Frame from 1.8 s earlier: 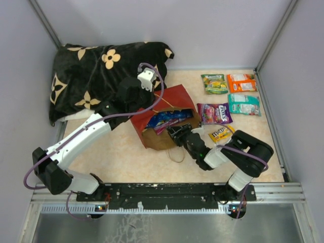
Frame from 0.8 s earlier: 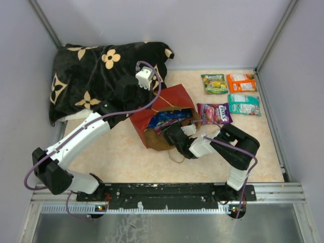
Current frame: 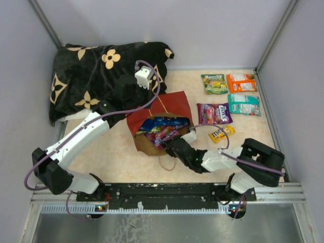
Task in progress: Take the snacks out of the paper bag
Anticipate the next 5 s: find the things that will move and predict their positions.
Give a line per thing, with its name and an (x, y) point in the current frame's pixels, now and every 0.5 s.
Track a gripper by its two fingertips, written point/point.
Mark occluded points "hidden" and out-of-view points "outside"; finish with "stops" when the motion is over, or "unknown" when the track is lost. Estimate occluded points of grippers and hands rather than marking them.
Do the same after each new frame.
purple candy packet: (163, 135) (168, 136) (172, 138) (173, 145) (159, 172) (131, 182) (111, 162) (91, 141) (92, 134) (100, 137) (100, 138)
robot's left gripper: (156, 97)/(156, 97) (156, 97)/(156, 97) (155, 96)/(155, 96) (155, 96)/(155, 96) (146, 93)/(160, 98) (127, 81)/(146, 87) (103, 75)/(124, 77) (76, 76)/(99, 75) (67, 77)/(90, 74) (71, 77)/(93, 74) (74, 77)/(96, 75)
robot's right gripper: (161, 142)/(161, 142) (167, 141)/(168, 141) (171, 143)/(171, 143) (172, 146)/(172, 146) (158, 167)/(158, 167) (127, 181)/(127, 181) (99, 149)/(99, 149) (85, 144)/(85, 144) (90, 145)/(103, 142) (93, 143)/(110, 135) (97, 147)/(110, 133)

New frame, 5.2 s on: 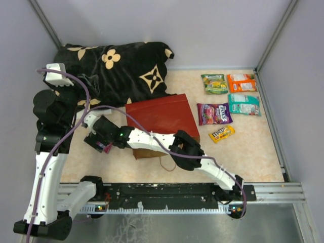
purple candy packet: (100, 138) (100, 138) (99, 138) (99, 138) (99, 138) (99, 138) (97, 139) (91, 141) (85, 139) (84, 137) (86, 135)
robot's right gripper: (95, 146)/(105, 131) (100, 150)/(111, 137) (92, 146)/(107, 142) (99, 143)/(113, 138) (108, 129)/(116, 127) (109, 138)/(116, 135) (108, 143)/(109, 143) (104, 148)/(104, 149) (96, 144)/(96, 144) (95, 143)/(95, 143) (98, 141)/(98, 141)

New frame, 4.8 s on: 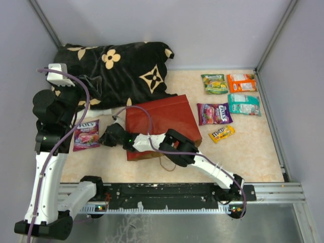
red paper bag: (161, 128) (161, 128) (162, 127) (163, 126) (166, 127) (170, 131) (178, 142) (179, 142) (171, 141) (158, 125) (155, 120)
robot's left gripper: (79, 77)/(100, 76) (79, 77)/(100, 76) (78, 78)/(99, 78) (94, 79)/(111, 81) (122, 85)/(132, 93) (142, 112)/(152, 125) (140, 120)/(151, 132) (141, 118)/(152, 129) (136, 115)/(150, 124) (125, 110)/(141, 117) (120, 110)/(136, 116)
robot's right gripper: (98, 142)/(98, 142) (91, 140)/(96, 141) (100, 150)/(116, 145) (128, 170)/(141, 161) (161, 152)/(170, 154) (150, 162)/(162, 156) (180, 155)/(187, 151) (178, 150)/(189, 151) (147, 150)/(158, 150) (131, 123)/(141, 125) (139, 145)/(145, 152)

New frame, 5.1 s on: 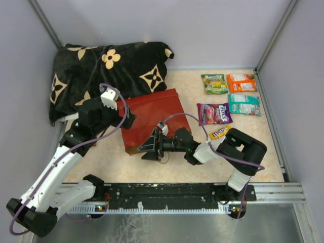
robot's left gripper: (120, 110)/(136, 116) (130, 117)/(144, 125) (147, 130)/(157, 143) (156, 133)/(165, 148) (161, 118)/(161, 118) (161, 108)/(161, 108) (160, 110)/(160, 110) (157, 110)/(157, 110) (155, 108)/(155, 108) (153, 106)/(153, 106) (153, 107)/(153, 107)
robot's right gripper: (136, 149)/(141, 157) (140, 165)/(147, 170) (160, 148)/(164, 148) (175, 140)/(180, 138) (163, 153)/(171, 154) (153, 145)/(158, 149) (152, 133)/(153, 139) (141, 126)/(141, 132) (145, 133)/(145, 134) (146, 135)/(149, 143) (151, 135)/(153, 140)

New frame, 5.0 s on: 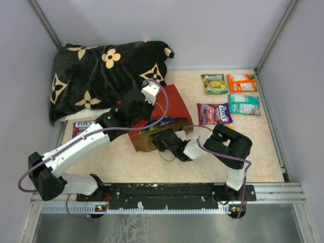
green candy packet: (150, 124) (150, 124) (153, 125) (163, 129) (173, 133) (180, 126) (184, 109) (188, 92) (189, 82) (180, 78) (182, 81)
robot's left gripper: (153, 107)/(153, 107) (154, 107)/(154, 107) (153, 107)/(153, 107) (150, 105)/(150, 105) (146, 103)/(146, 103) (146, 103)/(146, 103) (148, 103)/(148, 103) stops
robot's right gripper: (151, 135)/(153, 140) (150, 126)/(152, 130) (152, 130)/(152, 130) (157, 147)/(157, 147) (175, 150)/(175, 150) (184, 93)/(185, 93) (207, 40)/(207, 40) (189, 73)/(190, 73) (181, 76)/(181, 77) (177, 72)/(177, 72) (182, 74)/(182, 74)

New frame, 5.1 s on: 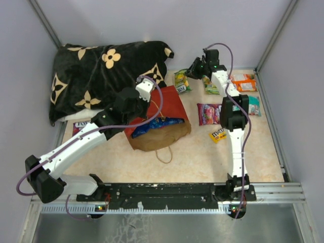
green candy packet: (183, 82) (188, 88) stops
robot's right gripper: (184, 75)/(185, 76) (188, 76)/(201, 81) (177, 81)/(191, 82) (178, 89)/(192, 87) (191, 74)/(207, 77) (169, 129)/(180, 130) (161, 141)/(164, 145) (164, 135)/(165, 139) (159, 128)/(160, 132) (163, 121)/(163, 125) (164, 128)/(164, 128)

